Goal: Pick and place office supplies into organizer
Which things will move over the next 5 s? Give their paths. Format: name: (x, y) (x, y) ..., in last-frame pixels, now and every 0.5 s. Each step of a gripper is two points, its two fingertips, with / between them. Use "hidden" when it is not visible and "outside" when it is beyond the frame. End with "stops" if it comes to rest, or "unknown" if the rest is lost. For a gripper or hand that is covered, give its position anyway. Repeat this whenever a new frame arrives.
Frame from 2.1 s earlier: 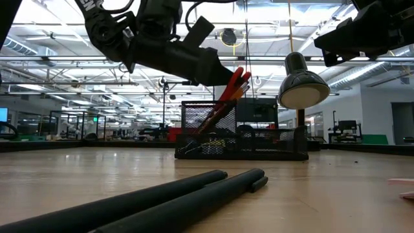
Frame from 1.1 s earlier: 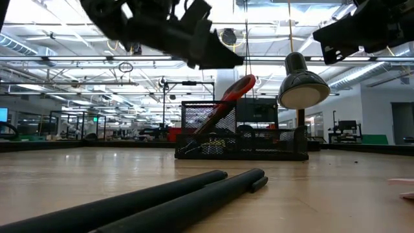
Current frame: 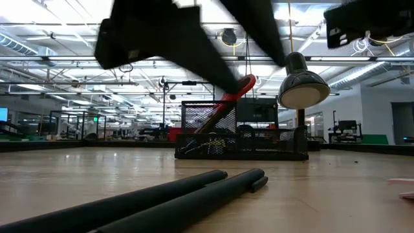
black pen with logo: (110, 206) (110, 206) (110, 206) (103, 205) (91, 199) (133, 173) (173, 90) (183, 20) (200, 46) (217, 73) (217, 83)
robot's left gripper: (245, 87)/(282, 57) (198, 90)/(237, 67) (187, 137)/(218, 129) (169, 194)/(196, 202) (112, 220)/outside (169, 216)/(173, 220) (225, 52)/(227, 52) (178, 7)/(180, 6) (213, 30)/(214, 30) (228, 57)/(229, 56) (228, 78)/(229, 77)
robot's right gripper: (323, 25)/(323, 25) (346, 1)/(346, 1) (347, 7)/(347, 7) (348, 20)/(348, 20) (348, 21)/(348, 21) (350, 31)/(350, 31) (350, 33)/(350, 33) (351, 35)/(351, 35) (349, 26)/(349, 26) (349, 32)/(349, 32) (351, 38)/(351, 38)

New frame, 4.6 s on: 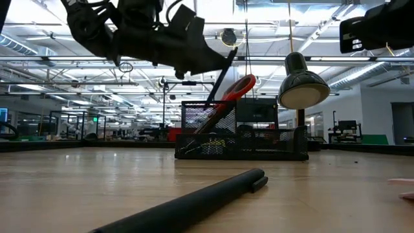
black pen with logo: (221, 78) (216, 84) (212, 90) (208, 95) (207, 103) (206, 110) (206, 116) stops
robot's left gripper: (230, 62)/(230, 61) (228, 78)/(229, 77) (224, 80)/(225, 79) (218, 78)/(219, 78) (218, 89)/(219, 88) (216, 99)/(217, 99) (219, 93)/(224, 89) (221, 46)/(228, 42) (252, 13)/outside (380, 6)/outside (232, 142)/(266, 135)

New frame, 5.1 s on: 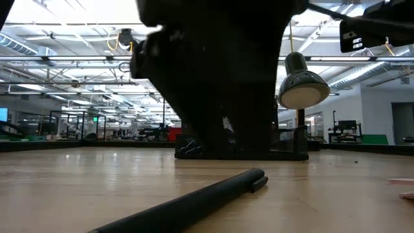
black pen: (181, 210) (186, 208) (193, 207) (139, 181) (129, 184) (129, 185) (129, 185) (162, 177) (205, 153) (228, 37) (220, 37)
robot's left gripper: (222, 149)/(258, 145) (223, 183)/(272, 190) (217, 221)/(244, 232) outside (236, 206)/(252, 218) (210, 168)/(233, 172) (206, 217)/(222, 227) (233, 218)/(236, 220) (284, 156)/(286, 157) (291, 25)/(292, 25) (237, 6)/(237, 6)

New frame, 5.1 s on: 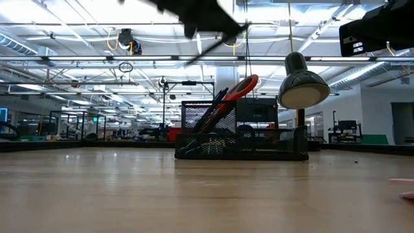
black pen: (217, 44) (216, 63) (216, 88) (211, 103) (203, 112) (208, 117) stops
robot's left gripper: (240, 24)/(240, 23) (231, 29)/(231, 28) (235, 72)/(235, 71) (238, 76)/(238, 75) (232, 78)/(232, 78) (216, 45)/(216, 45) outside (246, 2)/(247, 1) (274, 13)/(275, 12) (271, 11)/(272, 10) (279, 16)/(280, 15)
robot's right gripper: (352, 37)/(350, 38) (352, 39)/(350, 40) (351, 38)/(349, 39) (352, 39)/(349, 40) (353, 43)/(350, 45) (355, 52)/(352, 53) (366, 55)/(359, 57) outside/(345, 58) outside outside outside

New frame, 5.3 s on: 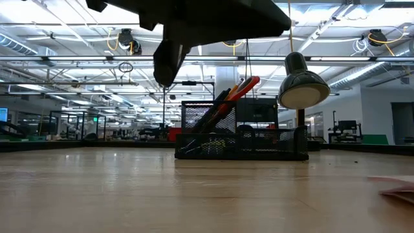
pink sticky note pad: (400, 190) (359, 193) (344, 192) (345, 193) (346, 194) (347, 194) (348, 194) (349, 194) (338, 164) (326, 135) (313, 109)
robot's left gripper: (286, 19)/(287, 18) (305, 41)/(307, 39) (362, 79)/(363, 78) (308, 143)/(309, 143) (295, 159)/(297, 158) (319, 110)/(321, 109) (275, 136)/(277, 136) (286, 162)/(287, 162) (293, 161)/(296, 160) (280, 124)/(282, 123) (221, 78)/(222, 75)
robot's right gripper: outside outside/(355, 156) outside/(373, 103) outside/(380, 111) outside/(354, 168) outside/(344, 180) outside/(365, 209) outside/(352, 212) outside (363, 179)/(363, 178) (330, 81)/(330, 81)

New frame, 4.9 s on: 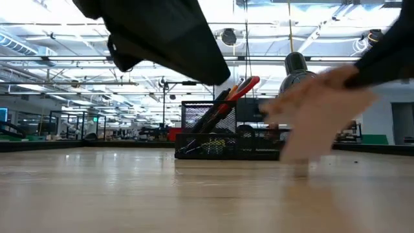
black pen with logo: (204, 120) (204, 120) (204, 120) (204, 114) (206, 116) (207, 116) (213, 113) (221, 113) (223, 124) (207, 118) (213, 120)
black pen: (208, 117) (208, 117) (208, 117) (207, 115) (209, 116) (210, 115) (204, 110) (197, 109) (203, 118) (206, 118) (214, 120)
pink sticky note pad: (317, 111) (297, 102) (277, 92) (264, 97) (264, 120) (266, 136) (271, 137) (277, 139) (282, 152) stops
red-handled scissors: (228, 106) (228, 106) (228, 106) (225, 103) (227, 105) (228, 105) (224, 97) (223, 93) (237, 106) stops
yellow pencil: (217, 113) (217, 113) (217, 113) (216, 112) (216, 112) (217, 112) (210, 99) (201, 91) (210, 114) stops
black mesh desk organizer: (241, 133) (241, 133) (241, 133) (241, 133) (241, 133) (242, 133) (247, 131) (254, 130) (255, 134) stops
robot's left gripper: (226, 78)/(227, 76) (201, 64)/(202, 63) (179, 48)/(180, 47) (167, 49)/(167, 43) (137, 55)/(134, 48) (140, 55)/(137, 49) (142, 53)/(139, 47) (149, 61)/(147, 55) (168, 72)/(168, 67) (164, 70)/(163, 65) (163, 70)/(163, 65)
robot's right gripper: (337, 96)/(337, 95) (310, 50)/(310, 50) (287, 75)/(287, 75) (267, 83)/(267, 83) (263, 108)/(263, 108) (271, 137)/(271, 137) (278, 161)/(275, 156) (279, 147)/(272, 136) (278, 137)/(272, 127) (279, 137)/(273, 127) (286, 136)/(279, 126)

